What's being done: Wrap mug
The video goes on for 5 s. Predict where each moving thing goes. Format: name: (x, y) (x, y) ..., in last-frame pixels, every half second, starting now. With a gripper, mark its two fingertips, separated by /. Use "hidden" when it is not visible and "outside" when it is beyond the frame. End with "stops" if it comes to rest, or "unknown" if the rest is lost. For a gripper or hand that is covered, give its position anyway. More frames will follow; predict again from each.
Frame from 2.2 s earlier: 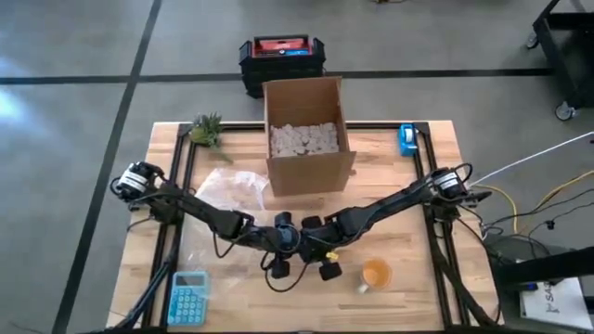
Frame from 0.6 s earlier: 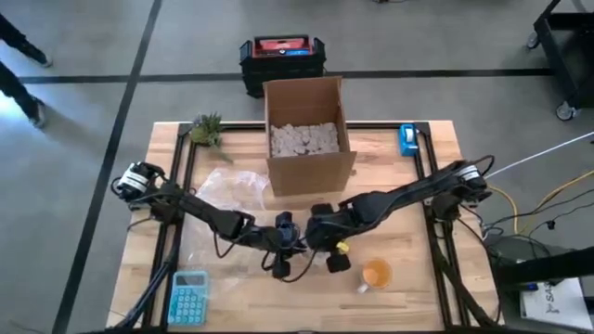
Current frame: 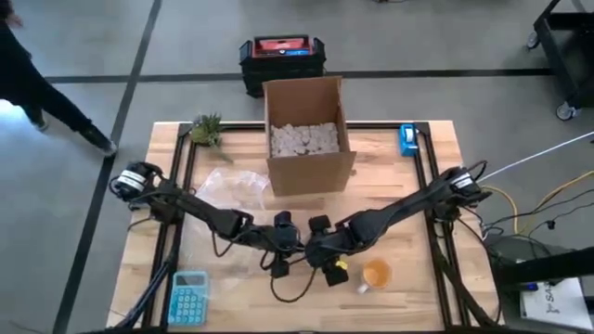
bubble-wrapped mug: hidden hidden (306, 219) (306, 169) (307, 119) (305, 108) (303, 128) (303, 137) stops
clear bubble wrap sheet: (224, 228) (224, 228) (224, 228) (224, 228) (224, 228) (224, 228) (224, 228) (224, 228) (225, 229) (239, 235) (250, 240)
left gripper: (305, 244)/(304, 250) (304, 244)/(303, 250) (303, 244)/(301, 249) (303, 244)/(301, 249) (302, 244)/(301, 249) (301, 244)/(300, 249) (301, 245)/(300, 251) (284, 238)/(281, 249) (267, 234)/(264, 243) (283, 246)/(280, 251) (290, 254)/(288, 258)
right gripper: (301, 235)/(308, 259) (302, 240)/(308, 257) (303, 222)/(308, 235) (303, 170)/(308, 182) (303, 118)/(307, 130) (299, 98)/(305, 111) (298, 99)/(305, 116) (328, 102)/(328, 124) (349, 162)/(349, 183) (336, 231)/(340, 247) (319, 255)/(324, 268)

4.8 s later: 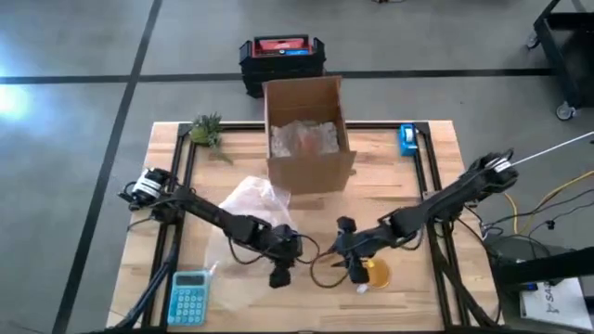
clear bubble wrap sheet: (249, 239) (251, 241) (253, 241) (260, 243) (266, 241) (271, 239) (278, 236) (286, 233) (287, 233) (290, 234) (299, 239)
white and orange mug: (375, 275) (375, 275) (375, 275) (375, 275) (376, 275) (376, 275) (380, 276) (386, 276) stops
left gripper: (294, 253)/(292, 258) (283, 254)/(281, 259) (284, 254)/(282, 259) (272, 253)/(270, 257) (260, 247)/(257, 251) (248, 240)/(245, 244) (237, 229)/(234, 232) (233, 216)/(230, 220) (233, 208)/(230, 216) (239, 195)/(233, 214) (254, 219)/(250, 233)
right gripper: (325, 253)/(330, 266) (310, 257)/(315, 271) (308, 253)/(313, 266) (299, 246)/(300, 259) (306, 247)/(308, 258) (318, 252)/(320, 258) (330, 254)/(332, 259) (344, 252)/(346, 257) (352, 245)/(355, 253) (355, 234)/(357, 250) (358, 238)/(361, 254)

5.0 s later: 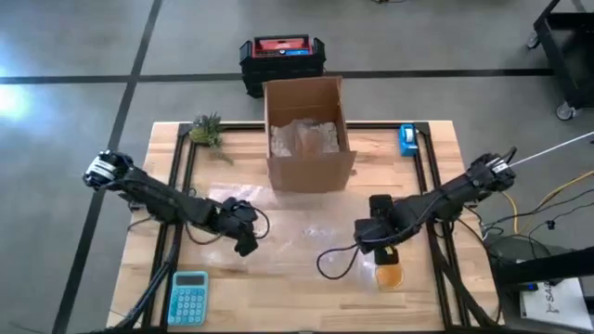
white and orange mug: (387, 275) (386, 275) (386, 275) (386, 275) (388, 274) (387, 272) (349, 252) (310, 232) (305, 231) stops
left gripper: (254, 219)/(250, 233) (252, 228)/(250, 234) (255, 230)/(253, 235) (258, 232)/(256, 237) (263, 236)/(260, 240) (265, 237)/(262, 241) (265, 237)/(262, 241) (265, 237)/(262, 241) (265, 237)/(262, 241) (267, 238)/(264, 242) (271, 238)/(268, 242)
right gripper: (358, 238)/(361, 254) (375, 253)/(381, 270) (376, 257)/(383, 273) (377, 261)/(386, 276) (376, 265)/(383, 274) (377, 266)/(382, 272) (338, 246)/(343, 253) (299, 227)/(302, 234) (309, 224)/(312, 236) (344, 235)/(348, 252) (368, 255)/(371, 264)

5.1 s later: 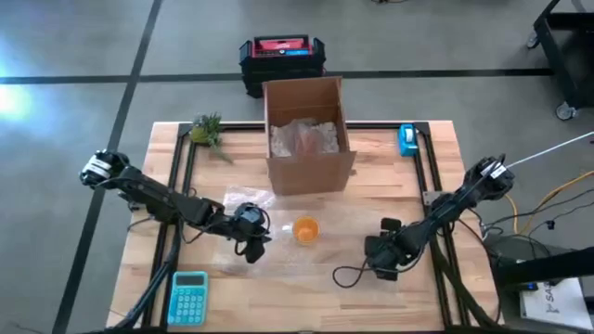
clear bubble wrap sheet: (306, 245) (290, 238) (272, 235) (272, 234) (272, 234) (274, 234) (277, 235) (278, 235) (279, 235) stops
left gripper: (272, 238)/(269, 241) (276, 234)/(273, 238) (280, 227)/(280, 235) (295, 225)/(293, 231) (306, 227)/(305, 233) (306, 230)/(305, 236) (305, 233)/(304, 238) (308, 233)/(307, 238) (311, 232)/(309, 236) (313, 229)/(312, 233) (316, 229)/(315, 234)
right gripper: (368, 256)/(370, 262) (346, 243)/(348, 249) (306, 225)/(307, 230) (303, 222)/(303, 226) (303, 222)/(303, 226) (308, 218)/(311, 232) (306, 224)/(308, 231) (309, 230)/(310, 236) (311, 234)/(312, 238) (315, 232)/(316, 237) (321, 229)/(323, 235)

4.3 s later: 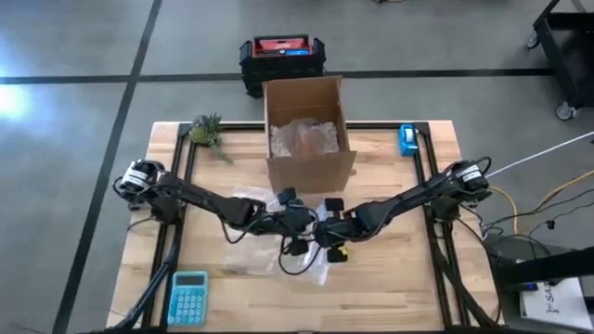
left gripper: (312, 228)/(311, 233) (315, 229)/(314, 234) (318, 230)/(317, 234) (319, 230)/(318, 235) (318, 230)/(318, 235) (316, 231)/(316, 236) (324, 232)/(323, 237) (324, 232)/(323, 237) (323, 232)/(322, 237) (323, 234)/(322, 238) (315, 241)/(312, 245)
right gripper: (312, 234)/(313, 238) (319, 230)/(320, 236) (325, 227)/(327, 233) (327, 223)/(328, 230) (320, 223)/(321, 229) (316, 229)/(316, 234) (315, 229)/(316, 234) (325, 221)/(326, 227) (316, 228)/(317, 233) stops

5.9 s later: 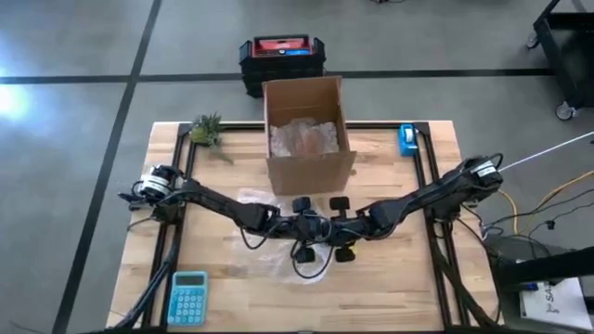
clear bubble wrap sheet: (285, 237) (285, 237) (283, 238) (283, 240) (283, 240) (284, 240) (288, 240) (292, 240) (298, 240) (311, 240) (315, 241)
left gripper: (325, 232)/(324, 237) (328, 232)/(327, 237) (316, 229)/(315, 234) (320, 232)/(319, 237) (318, 230)/(317, 237) (291, 221)/(289, 234) (291, 225)/(289, 235) (291, 228)/(289, 235) (298, 230)/(296, 235) (325, 229)/(324, 233) (328, 231)/(327, 236)

